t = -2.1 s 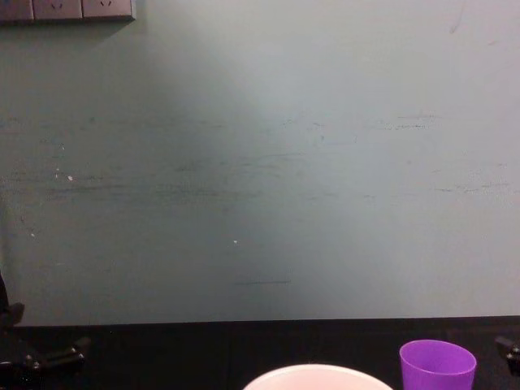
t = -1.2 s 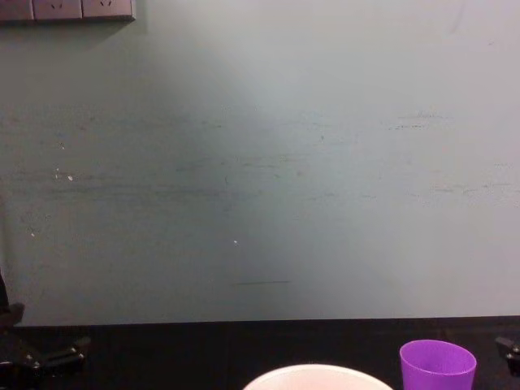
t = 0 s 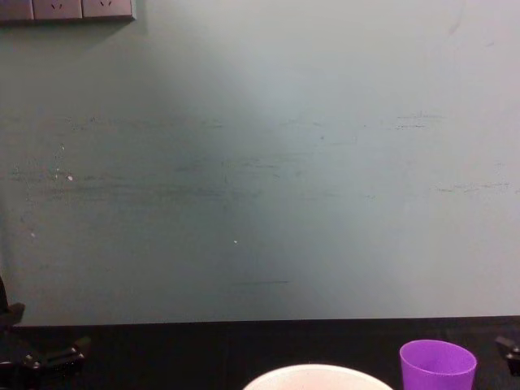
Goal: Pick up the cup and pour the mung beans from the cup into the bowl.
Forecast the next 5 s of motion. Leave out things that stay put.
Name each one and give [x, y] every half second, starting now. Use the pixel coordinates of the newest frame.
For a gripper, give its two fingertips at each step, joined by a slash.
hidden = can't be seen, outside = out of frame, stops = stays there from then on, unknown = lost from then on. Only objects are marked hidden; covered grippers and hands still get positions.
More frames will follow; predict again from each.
purple plastic cup: [437, 384] [437, 384] [437, 384] [437, 384] [437, 384] [437, 384] [435, 384] [431, 383] [434, 381] [438, 377] [456, 306]
right gripper: [499, 343]/[518, 313] [500, 356]/[518, 325] [503, 371]/[518, 341] [502, 372]/[518, 345] [467, 376]/[500, 349] [425, 380]/[475, 354] [396, 382]/[456, 357] [390, 380]/[449, 357] [395, 378]/[450, 356] [401, 373]/[457, 353] [417, 297]/[470, 284]

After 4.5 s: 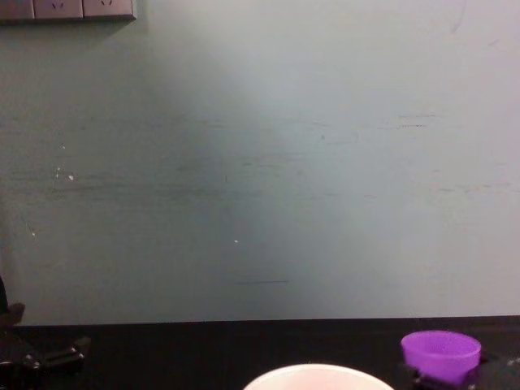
purple plastic cup: [438, 377] [456, 306] [474, 235] [485, 193] stops
right gripper: [401, 373]/[457, 353] [417, 297]/[470, 284] [432, 222]/[484, 214] [441, 178]/[492, 174] stops

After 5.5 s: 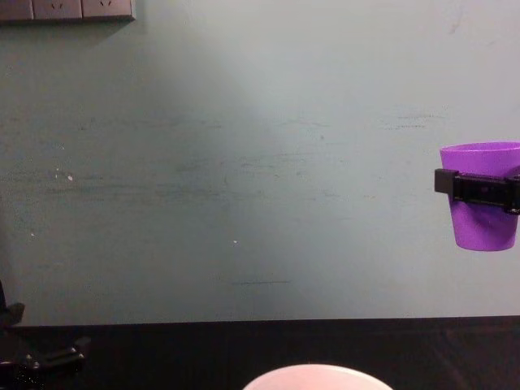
purple plastic cup: [483, 196] [483, 196] [483, 196] [483, 196] [483, 196] [476, 189] [434, 211] [391, 239] [375, 262] [373, 289] [372, 317]
right gripper: [440, 180]/[491, 176] [440, 180]/[491, 176] [440, 180]/[491, 176] [440, 180]/[491, 176] [440, 180]/[491, 176] [434, 174]/[483, 168] [394, 207]/[441, 183] [358, 259]/[394, 210] [350, 296]/[369, 231] [352, 324]/[358, 256] [354, 351]/[350, 284]

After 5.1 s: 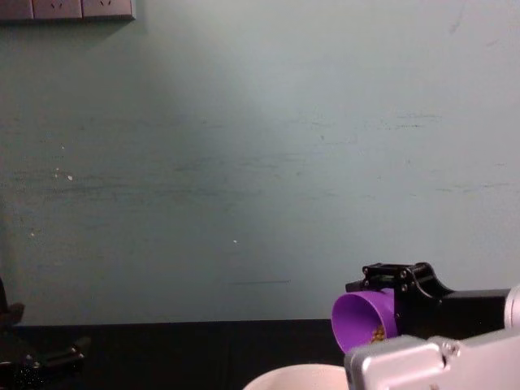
purple plastic cup: [372, 321] [371, 336] [375, 328] [376, 321] [389, 300] [427, 274] [463, 294] [475, 332] [477, 341] [476, 348] [469, 356]
mung beans: [379, 336] [366, 361] [357, 371] hidden hidden hidden hidden hidden hidden hidden hidden
right gripper: [354, 354]/[349, 288] [365, 365]/[341, 301] [369, 360]/[336, 301] [371, 354]/[332, 299] [381, 332]/[347, 275] [405, 305]/[405, 241] [426, 314]/[464, 258] [438, 335]/[490, 300] [440, 340]/[495, 309] [439, 343]/[497, 323] [432, 349]/[490, 332]

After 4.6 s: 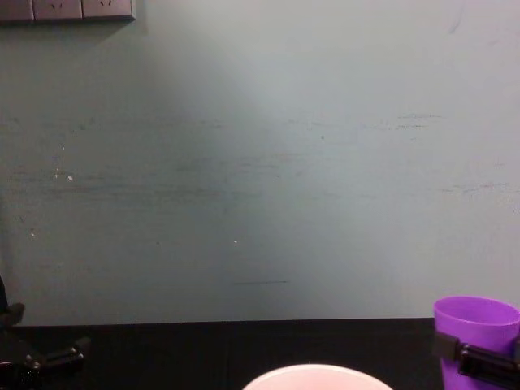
purple plastic cup: [475, 349] [467, 358] [458, 366] [448, 373] [437, 377] [436, 378] [435, 379] [436, 379] [438, 380] stops
right gripper: [439, 344]/[498, 327] [431, 351]/[488, 333] [422, 358]/[478, 340] [413, 365]/[467, 346] [403, 371]/[456, 352] [401, 372]/[454, 353] [397, 376]/[456, 352] [398, 374]/[458, 349] [420, 341]/[479, 322] [448, 300]/[505, 289] [465, 276]/[518, 269]

